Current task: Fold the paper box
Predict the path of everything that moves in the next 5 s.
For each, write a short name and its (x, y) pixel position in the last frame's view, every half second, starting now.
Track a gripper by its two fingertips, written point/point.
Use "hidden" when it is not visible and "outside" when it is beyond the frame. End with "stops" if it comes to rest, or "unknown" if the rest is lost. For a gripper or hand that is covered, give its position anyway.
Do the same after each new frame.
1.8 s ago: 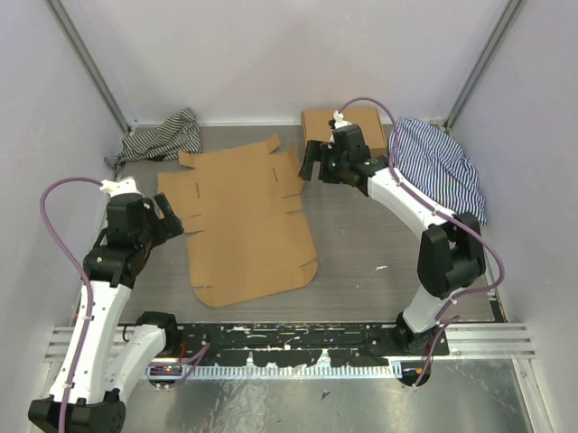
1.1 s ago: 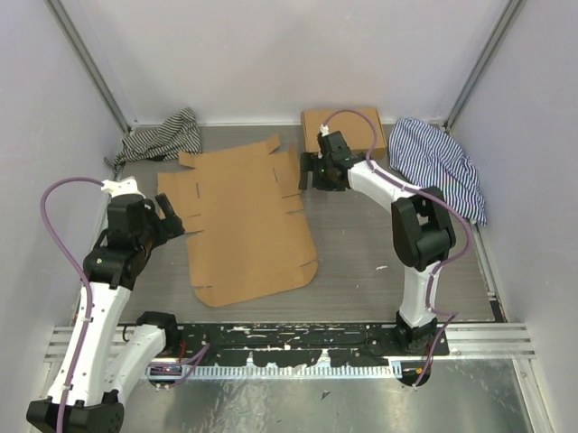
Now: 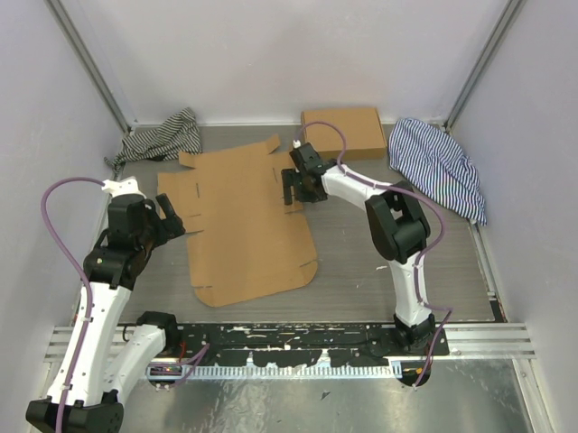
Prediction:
robot's left gripper: (150, 232)/(179, 220) (150, 232)/(179, 220) (150, 232)/(179, 220) (169, 230)/(188, 220) (212, 233)/(221, 228) (222, 221)/(229, 217) (227, 218)/(232, 215) (232, 215)/(236, 214) (236, 216)/(239, 215) stops
robot's right gripper: (288, 204)/(311, 201) (285, 205)/(306, 203) (288, 206)/(303, 204) (291, 206)/(300, 204) (290, 207)/(299, 205) (289, 206)/(298, 205) (281, 200)/(289, 199) (271, 196)/(291, 193) (289, 194)/(313, 193) (285, 199)/(306, 198) (285, 199)/(306, 198)

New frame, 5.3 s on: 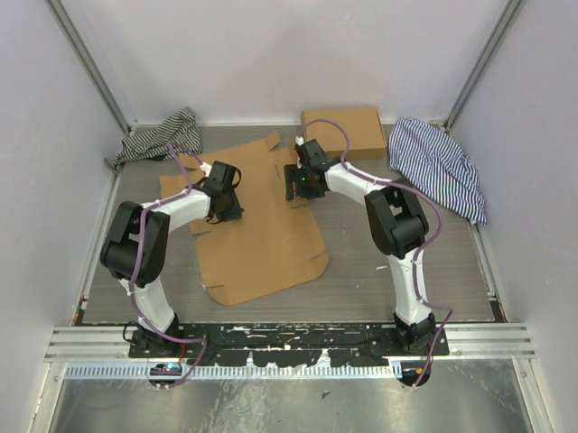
flat cardboard box blank: (249, 218) (250, 219) (252, 219) (252, 219) (252, 219) (252, 219) (252, 219) (252, 220) (256, 220) (264, 218) (266, 222)
robot's left gripper: (239, 217)/(240, 217) (240, 218)/(241, 217) (242, 218)/(243, 218) (242, 218)/(242, 218) (242, 218)/(242, 218) (242, 218)/(242, 218) (242, 218)/(242, 218) (242, 218)/(242, 218) (237, 226)/(240, 225) (197, 241)/(215, 235) (197, 236)/(214, 230)
robot's right gripper: (286, 200)/(305, 198) (273, 196)/(291, 193) (266, 204)/(284, 201) (296, 191)/(319, 191) (293, 199)/(314, 199) (298, 200)/(309, 200) (288, 199)/(297, 198) (289, 200)/(298, 199) (298, 201)/(299, 201) (307, 202)/(308, 202) (311, 208)/(311, 208)

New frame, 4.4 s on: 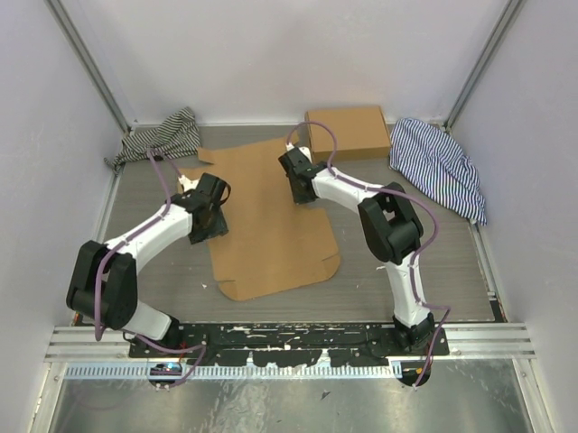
flat cardboard box blank: (264, 217) (266, 221) (267, 225) (268, 226) (269, 226) (265, 228) stops
robot's left gripper: (203, 239)/(219, 233) (194, 238)/(211, 231) (204, 227)/(219, 221) (209, 226)/(221, 221) (214, 218)/(223, 214) (226, 221)/(234, 216) (230, 225)/(238, 221) (232, 225)/(239, 222) (232, 225)/(239, 221) (223, 202)/(236, 196) (212, 171)/(225, 164)
robot's right gripper: (306, 200)/(306, 200) (311, 208)/(312, 208) (310, 210)/(311, 209) (310, 210)/(311, 210) (311, 210)/(312, 210) (306, 212)/(308, 212) (296, 218)/(306, 215) (288, 218)/(300, 214) (285, 219)/(297, 216) (282, 193)/(298, 190) (300, 179)/(317, 177)

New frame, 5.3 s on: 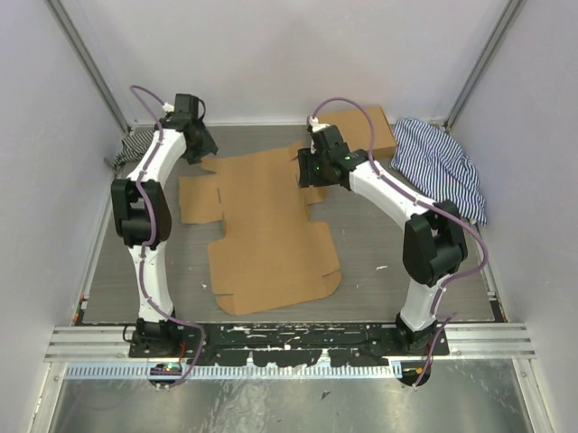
flat cardboard box blank: (263, 229) (263, 229) (263, 229) (267, 226) (272, 238) (271, 248) (269, 254) (272, 255) stops
robot's left gripper: (201, 160)/(214, 153) (195, 163)/(207, 156) (196, 170)/(207, 163) (206, 162)/(206, 162) (209, 169)/(209, 169) (207, 178)/(207, 178) (212, 176)/(212, 176) (217, 177)/(217, 177) (225, 181)/(228, 181) (232, 183)/(237, 181) (232, 181)/(239, 179)
robot's right gripper: (301, 183)/(318, 181) (300, 183)/(318, 181) (302, 182)/(319, 180) (301, 182)/(318, 181) (300, 180)/(317, 178) (296, 163)/(312, 163) (298, 173)/(312, 173) (293, 170)/(306, 169) (284, 176)/(297, 175) stops

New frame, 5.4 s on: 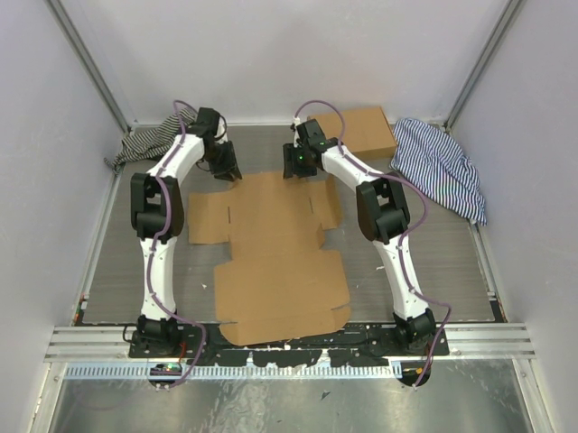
flat cardboard box blank: (274, 256) (274, 256) (274, 256) (274, 255) (274, 254) (275, 251) (275, 244) (273, 248) (273, 253) (274, 257) (278, 263)
robot's left gripper: (233, 179)/(240, 177) (236, 173)/(242, 170) (235, 182)/(242, 179) (220, 171)/(229, 168) (217, 167)/(226, 165) (219, 167)/(227, 164) (224, 139)/(235, 137) (254, 152)/(266, 154) (261, 167)/(272, 169) (269, 183)/(275, 185) (277, 190)/(277, 190)
robot's right gripper: (283, 178)/(297, 177) (283, 178)/(297, 177) (283, 178)/(298, 177) (292, 177)/(311, 176) (304, 174)/(319, 173) (309, 170)/(309, 170) (311, 148)/(311, 148) (313, 165)/(314, 165) (317, 179)/(318, 178) (315, 182)/(318, 181) (315, 190)/(326, 187)

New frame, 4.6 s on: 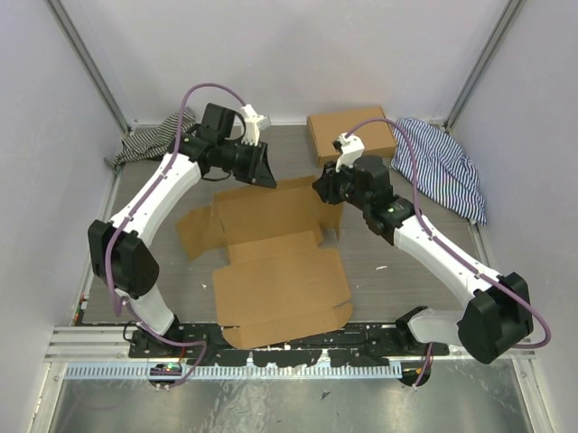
flat cardboard box blank: (274, 258) (280, 264) (285, 270) (290, 276) (291, 278) (291, 280) (292, 281) (292, 281) (293, 282) (294, 284) (295, 288)
robot's left gripper: (271, 184)/(275, 185) (277, 192)/(277, 192) (270, 202)/(270, 202) (261, 211)/(261, 211) (266, 212)/(266, 212) (268, 218)/(268, 218) (267, 218)/(267, 218) (268, 220)/(268, 220) (269, 223)/(269, 223) stops
robot's right gripper: (314, 184)/(320, 182) (318, 188)/(331, 185) (350, 191)/(371, 192) (354, 178)/(374, 182) (325, 176)/(336, 177) (312, 187)/(319, 188) (311, 204)/(316, 203) (311, 180)/(318, 178) (303, 181)/(308, 181) (304, 199)/(309, 199) (309, 209)/(314, 206)

